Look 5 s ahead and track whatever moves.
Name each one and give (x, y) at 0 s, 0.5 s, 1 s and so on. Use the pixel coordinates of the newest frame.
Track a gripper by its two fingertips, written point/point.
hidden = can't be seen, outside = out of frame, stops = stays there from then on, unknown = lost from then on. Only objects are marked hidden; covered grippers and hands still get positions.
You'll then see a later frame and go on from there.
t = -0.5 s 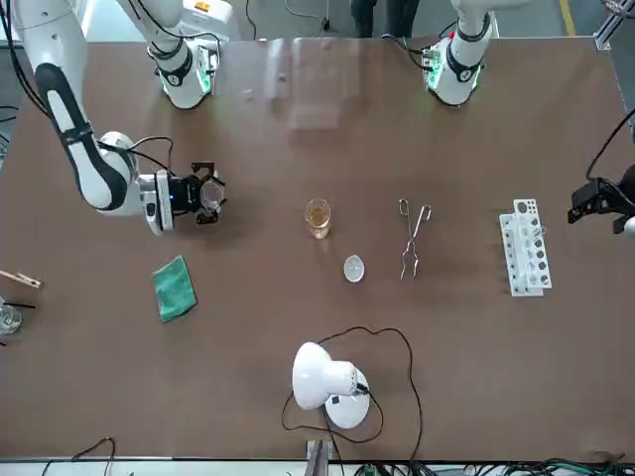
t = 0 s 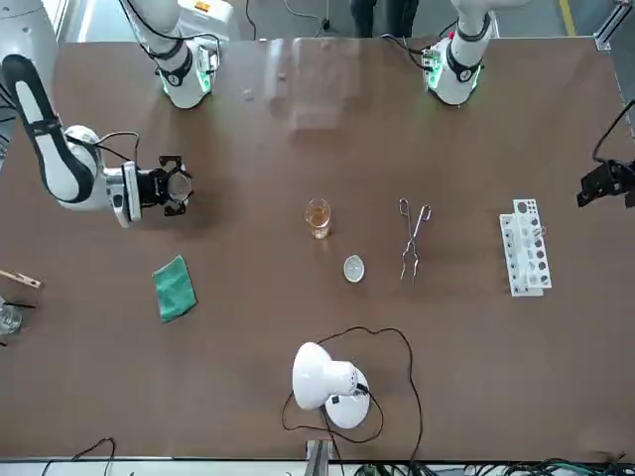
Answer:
empty clear glass beaker: (180, 187) (173, 190) (166, 192) (160, 195) (159, 197) (157, 197) (161, 196) stops
left gripper: (192, 177)/(192, 193) (185, 180)/(186, 197) (178, 184)/(179, 200) (172, 188)/(173, 203) (172, 192)/(173, 207) (170, 193)/(171, 207) (173, 191)/(174, 206) (175, 191)/(176, 205) (177, 189)/(178, 207) (177, 187)/(178, 210) (173, 184)/(175, 212)
right gripper: (579, 203)/(627, 204) (581, 201)/(628, 200) (582, 199)/(630, 195) stops

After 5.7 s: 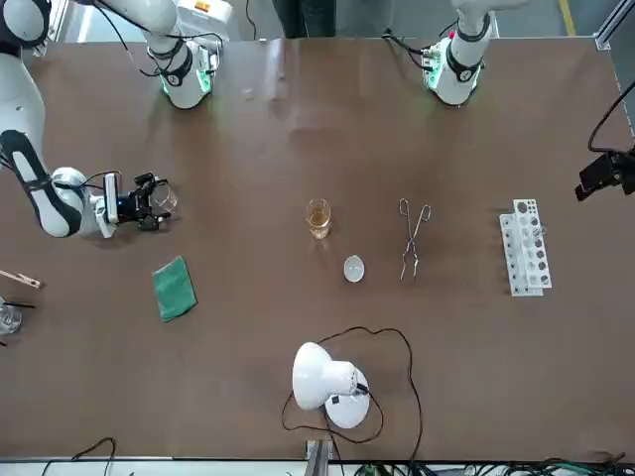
left gripper: (167, 181)/(171, 215) (160, 182)/(165, 217) (156, 183)/(163, 219) (151, 184)/(160, 222) (137, 186)/(145, 226) (132, 186)/(133, 226) (127, 186)/(122, 226) (134, 185)/(124, 223) (156, 170)/(131, 197) (131, 164)/(99, 180) (92, 158)/(53, 166)

